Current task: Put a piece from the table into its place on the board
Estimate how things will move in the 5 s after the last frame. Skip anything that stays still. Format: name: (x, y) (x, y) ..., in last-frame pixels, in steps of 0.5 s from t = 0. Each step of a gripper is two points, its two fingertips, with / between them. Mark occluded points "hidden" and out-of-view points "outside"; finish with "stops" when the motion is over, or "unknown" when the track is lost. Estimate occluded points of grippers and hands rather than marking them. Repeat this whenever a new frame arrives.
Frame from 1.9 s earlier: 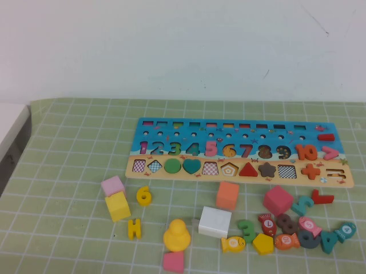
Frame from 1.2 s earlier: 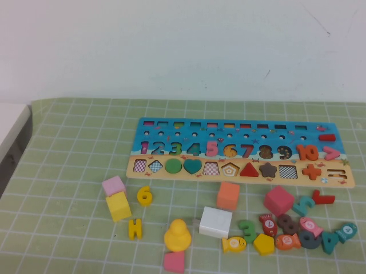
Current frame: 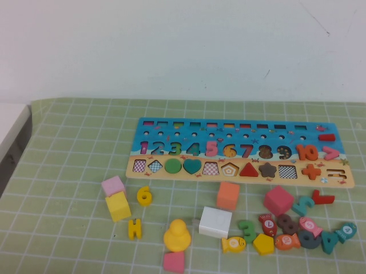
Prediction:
yellow number 6 piece: (145, 196) (145, 196) (145, 196) (145, 196) (145, 196) (145, 196) (145, 196) (141, 209) (140, 212) stops
robot's left gripper: outside outside outside (42, 150)/(42, 150) (131, 139)/(131, 139) (135, 184)/(151, 187) (137, 188)/(158, 192) (145, 190)/(150, 191) (148, 181)/(148, 181) (150, 194)/(152, 194) (148, 192)/(149, 192)

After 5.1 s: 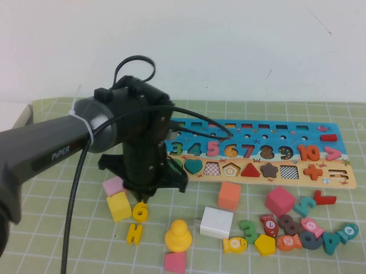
yellow number 6 piece: (140, 212) (140, 212) (140, 212) (140, 212) (140, 212) (139, 212) (144, 213) (149, 217) (155, 220) (159, 220) (159, 215)
robot's left gripper: (143, 195)/(144, 195) (123, 199)/(124, 200) (146, 184)/(146, 184) (138, 196)/(157, 196) (133, 204)/(152, 204) (134, 213)/(146, 214) (139, 206)/(150, 207) (163, 205)/(174, 205) (149, 209)/(160, 211) (145, 212)/(162, 215) (147, 222)/(162, 225)

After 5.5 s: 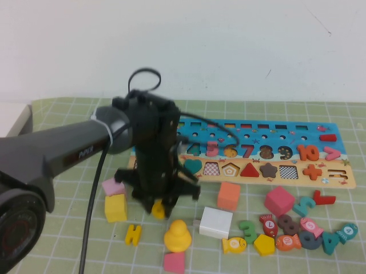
yellow number 6 piece: (158, 209) (191, 180) (224, 151) (232, 148) stops
robot's left gripper: (152, 209)/(166, 211) (202, 139)/(215, 139) (226, 145)/(237, 144) (231, 146)/(243, 146) (225, 148)/(236, 149) (225, 149)/(237, 150) (224, 150)/(236, 151) (223, 147)/(239, 148) (226, 138)/(240, 140) (240, 134)/(240, 134) (234, 142)/(234, 142)

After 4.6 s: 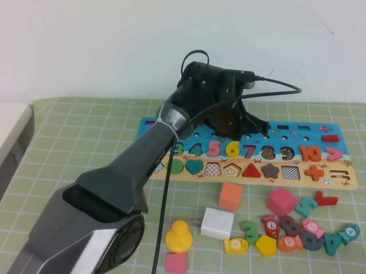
robot's left gripper: (238, 136)/(238, 136) (230, 143)/(230, 143) (241, 131)/(241, 131) (240, 140)/(240, 140) (236, 143)/(236, 143) (231, 111)/(231, 111) outside outside outside (72, 138)/(72, 138) (69, 182)/(69, 182)

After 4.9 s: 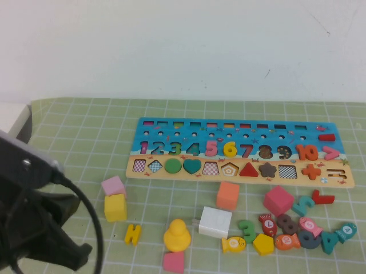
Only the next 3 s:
robot's left gripper: (74, 198)/(74, 198) outside outside outside outside stops

